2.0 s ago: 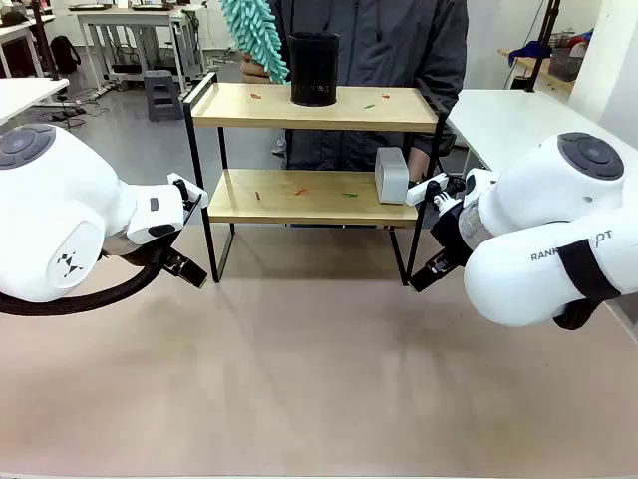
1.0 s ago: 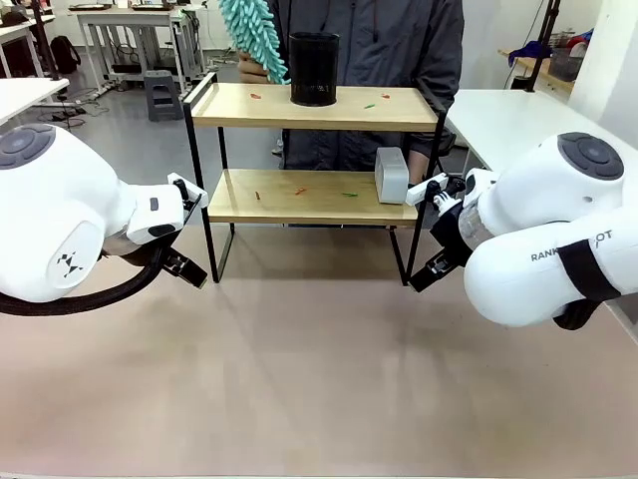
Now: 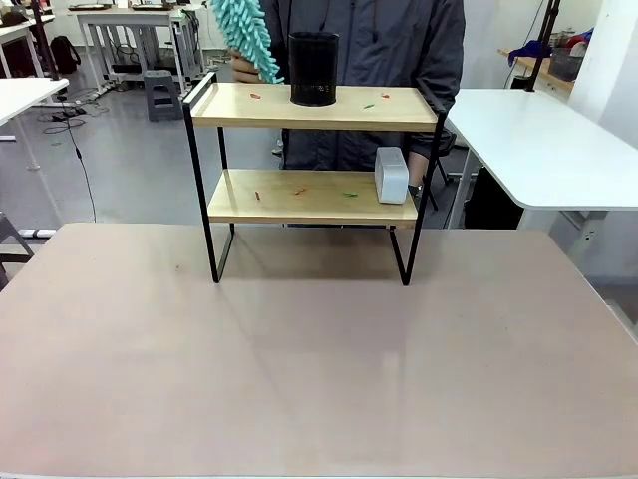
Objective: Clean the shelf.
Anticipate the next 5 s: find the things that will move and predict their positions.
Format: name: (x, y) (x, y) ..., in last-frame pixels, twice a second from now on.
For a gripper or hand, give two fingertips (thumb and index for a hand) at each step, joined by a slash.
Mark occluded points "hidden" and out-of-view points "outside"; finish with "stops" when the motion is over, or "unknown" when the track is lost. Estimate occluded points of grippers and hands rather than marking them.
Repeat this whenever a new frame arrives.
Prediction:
turquoise fluffy duster: (239, 20) (159, 66) (157, 116) (155, 115) (152, 115) (154, 115) (154, 115) (148, 115) (119, 119) (93, 155) (66, 191)
hand on the left: (249, 47)/(253, 57) (194, 58)/(187, 72) (185, 87)/(171, 99) (183, 86)/(168, 98) (182, 86)/(167, 98) (182, 86)/(167, 98) (182, 86)/(167, 98) (184, 109)/(169, 119) (206, 191)/(194, 197) (239, 134)/(228, 140) (273, 77)/(262, 82)
hand on the right: (403, 215)/(408, 231) (403, 215)/(408, 231) (402, 215)/(407, 231) (402, 215)/(407, 231) (402, 215)/(407, 231) (402, 215)/(407, 231) (402, 215)/(407, 231) (400, 215)/(405, 231) (394, 216)/(399, 231) (388, 215)/(393, 230) (382, 214)/(387, 229)
robot's left gripper: outside outside outside (62, 118)/(56, 170) (123, 94)/(124, 148) (136, 117)/(137, 130) (136, 123)/(136, 125) (135, 120)/(135, 127) (63, 131)/(64, 139) outside outside

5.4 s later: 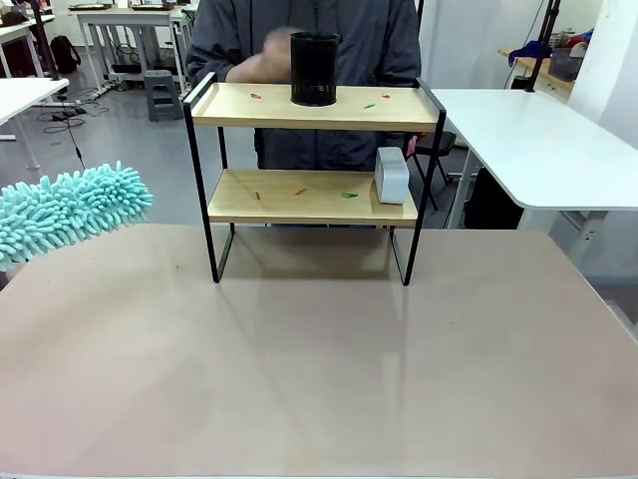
turquoise fluffy duster: (45, 220) (45, 220) (39, 172) (62, 94) (143, 76) (148, 45) (148, 38) (194, 64) (212, 74) (260, 79) (316, 81)
black mesh pen holder: (314, 69) (306, 33) (296, 20) (292, 30) (300, 23) (324, 21) (345, 13) (349, 12) stops
red paper scrap: (256, 96) (256, 96) (256, 96) (256, 96) (256, 96) (256, 96) (256, 96) (256, 96) (256, 96) (298, 99) (350, 102)
hand on the left: (299, 32)/(289, 36) (277, 12)/(293, 20) (269, 4)/(293, 20) (281, 9)/(294, 30) (291, 3)/(303, 24) (317, 2)/(329, 23) (337, 0)/(352, 13) (340, 0)/(354, 12) (343, 1)/(354, 19) (346, 2)/(356, 21) (348, 1)/(357, 21)
hand on the right: (377, 213)/(382, 229) (377, 213)/(382, 229) (379, 213)/(384, 229) (381, 213)/(386, 229) (385, 213)/(390, 229) (398, 213)/(403, 229) (409, 212)/(414, 229) stops
robot's left gripper: outside outside outside outside (109, 80)/(103, 84) (100, 64)/(94, 68) (103, 60)/(96, 65) (164, 81)/(157, 84) (188, 94)/(180, 96) (227, 103)/(220, 105) (296, 104)/(289, 106)

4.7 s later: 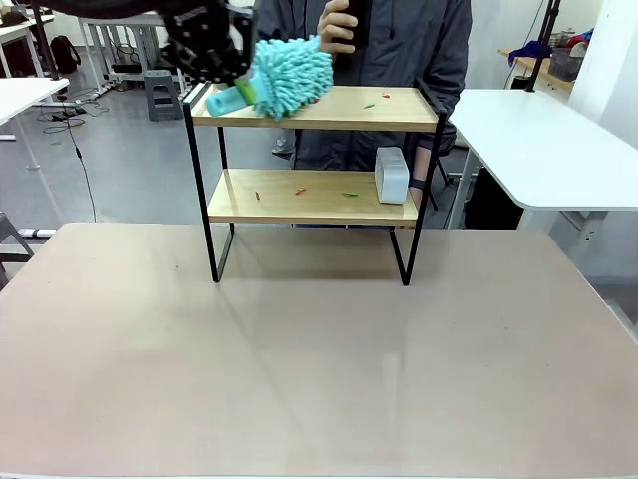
turquoise fluffy duster: (279, 81) (341, 81) (343, 83) (279, 92) (225, 28) (153, 68) (77, 134) (54, 134) (51, 132) (51, 132) (50, 122)
black mesh pen holder: (350, 17) (352, 15) (354, 15) (354, 16) hidden hidden (302, 67) stops
white rectangular box: (392, 175) (392, 175) (392, 175) (392, 175) (392, 175) (392, 175) (392, 175) (392, 175) (375, 150) (339, 94) (290, 18)
red paper scrap: (315, 101) (373, 103) (384, 113) (340, 309) stops
green paper scrap: (370, 106) (370, 106) (378, 117) (356, 296) stops
orange paper scrap: (386, 96) (386, 96) (408, 106) (447, 328) (472, 342) (477, 345) stops
hand on the left: (347, 2)/(357, 22) (349, 1)/(358, 20) (351, 1)/(360, 18) (352, 1)/(361, 19) (349, 4)/(358, 23) (341, 26)/(325, 32) (331, 52)/(286, 43) (357, 112)/(336, 123) (362, 127)/(357, 150) (331, 89)/(334, 101) (275, 25)/(296, 10)
hand on the right: (409, 209)/(414, 226) (409, 208)/(414, 225) (410, 207)/(415, 224) (412, 207)/(417, 224) (415, 207)/(420, 224) (413, 206)/(418, 223) (409, 205)/(414, 222) (407, 205)/(412, 222) (404, 205)/(409, 222) (397, 205)/(402, 222) (384, 207)/(389, 224)
robot's left gripper: (254, 104)/(247, 106) (315, 103)/(308, 105) (303, 100)/(296, 102) (179, 90)/(178, 92) (85, 37)/(87, 41) outside (15, 160)/(10, 163) (31, 170)/(26, 173) (27, 169)/(23, 173) (28, 170)/(23, 174) outside

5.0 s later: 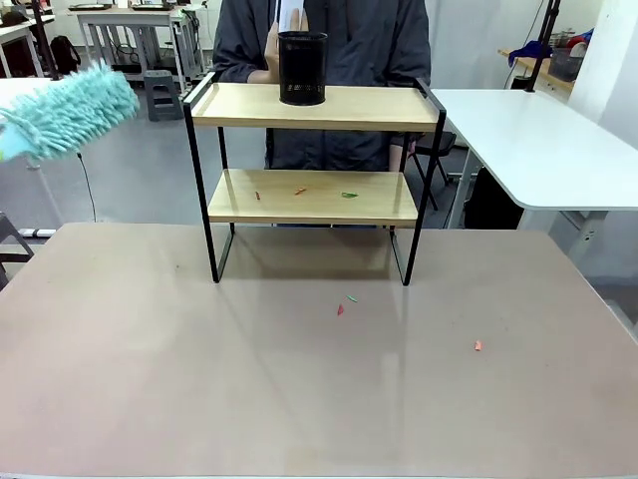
turquoise fluffy duster: (50, 122) (70, 182) (91, 242) (107, 252) (146, 224) (175, 190) (193, 193) (224, 199) (273, 204) (298, 225) (253, 264)
white rectangular box: (290, 18) (291, 17) (292, 16) (321, 16) (357, 16) (364, 14) (347, 10) (337, 14) (338, 14) (340, 15) (342, 17)
thin red paper scrap: (257, 196) (257, 196) (257, 196) (257, 196) hidden (257, 196) (258, 196) (260, 197) hidden hidden (363, 321)
orange paper scrap: (300, 191) (300, 191) (300, 191) (300, 191) (300, 191) (300, 191) (300, 191) (302, 191) (322, 197) (371, 221) (385, 279)
green paper scrap: (350, 195) (350, 195) (350, 195) (350, 195) (350, 195) (350, 195) (350, 195) (350, 195) (355, 197) (379, 222) (396, 302)
hand on the left: (275, 25)/(296, 10) (277, 23)/(298, 9) (278, 21)/(300, 7) (307, 16)/(331, 5) (344, 15)/(369, 7) (351, 13)/(376, 5) (336, 7)/(360, 1) (324, 11)/(349, 3) (324, 12)/(349, 4) (327, 13)/(352, 7) (330, 15)/(354, 9)
hand on the right: (384, 207)/(389, 224) (385, 208)/(390, 225) (386, 209)/(391, 226) (401, 210)/(406, 227) (416, 213)/(421, 230) (419, 216)/(424, 232) (414, 213)/(419, 229) (405, 210)/(410, 227) stops
robot's left gripper: outside outside outside outside (85, 249)/(83, 247) (124, 232)/(119, 232) (152, 233)/(146, 232) (192, 239)/(186, 238) (243, 246)/(237, 245) (264, 261)/(259, 259) (168, 291)/(168, 287)

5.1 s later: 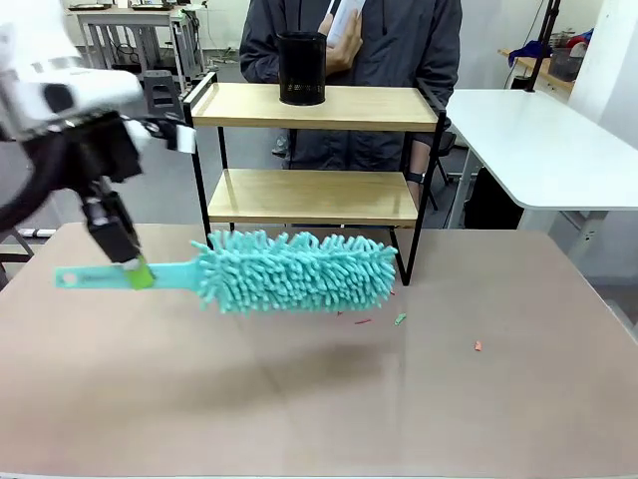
turquoise fluffy duster: (244, 272) (161, 223) (77, 174) (10, 135) (9, 135) (8, 136) (8, 137) (8, 138) hidden (152, 78) (234, 198)
white rectangular box: (343, 17) (345, 17) (346, 16) (348, 29) (350, 96) (355, 157) (367, 170) (374, 175) (374, 175) (374, 175) hidden
hand on the left: (330, 15)/(355, 10) (331, 15)/(357, 10) (332, 15)/(358, 11) (334, 26)/(358, 24) (340, 83)/(352, 89) (353, 133)/(351, 147) (355, 138)/(345, 150) (324, 169)/(314, 182) (293, 217)/(287, 232) (303, 217)/(297, 232) outside
hand on the right: (405, 207)/(410, 224) (405, 207)/(410, 224) (405, 207)/(410, 224) (407, 206)/(412, 223) (410, 206)/(415, 223) (415, 206)/(420, 223) (417, 211)/(422, 228) (418, 217)/(423, 234) (420, 222)/(425, 239) (421, 224)/(426, 241) outside
robot's left gripper: (148, 288)/(148, 285) (23, 274)/(27, 271) outside outside outside outside outside outside outside outside/(3, 221) (18, 240)/(30, 242)
robot's right gripper: outside outside outside outside outside outside outside outside outside (581, 164)/(598, 116) (580, 151)/(598, 100)

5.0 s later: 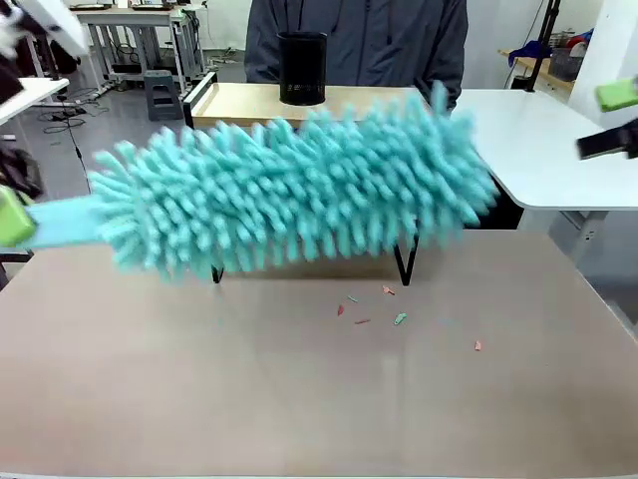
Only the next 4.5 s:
turquoise fluffy duster: (234, 198) (339, 258) (339, 238) (340, 238) (341, 239) (346, 238) (395, 198) (529, 69) (602, 109) (558, 206)
hand on the left: outside (276, 213)/(270, 230) (278, 214)/(272, 231) (282, 214)/(276, 231) (286, 214)/(280, 231) (289, 214)/(283, 231) (290, 215)/(284, 231) stops
hand on the right: outside outside outside outside outside outside outside (409, 218)/(413, 234) (412, 218)/(418, 234) (428, 221)/(437, 237)
robot's left gripper: (18, 240)/(30, 242) (136, 266)/(145, 268) (158, 250)/(165, 253) (162, 250)/(169, 253) (163, 250)/(170, 253) (155, 242)/(178, 252) (96, 123)/(145, 153) outside outside/(8, 133) outside
robot's right gripper: (580, 151)/(598, 100) (441, 177)/(451, 129) (442, 263)/(458, 224) (448, 267)/(456, 250) (448, 259)/(449, 255) (447, 259)/(449, 254) (467, 240)/(470, 233) outside outside (545, 226)/(545, 218)

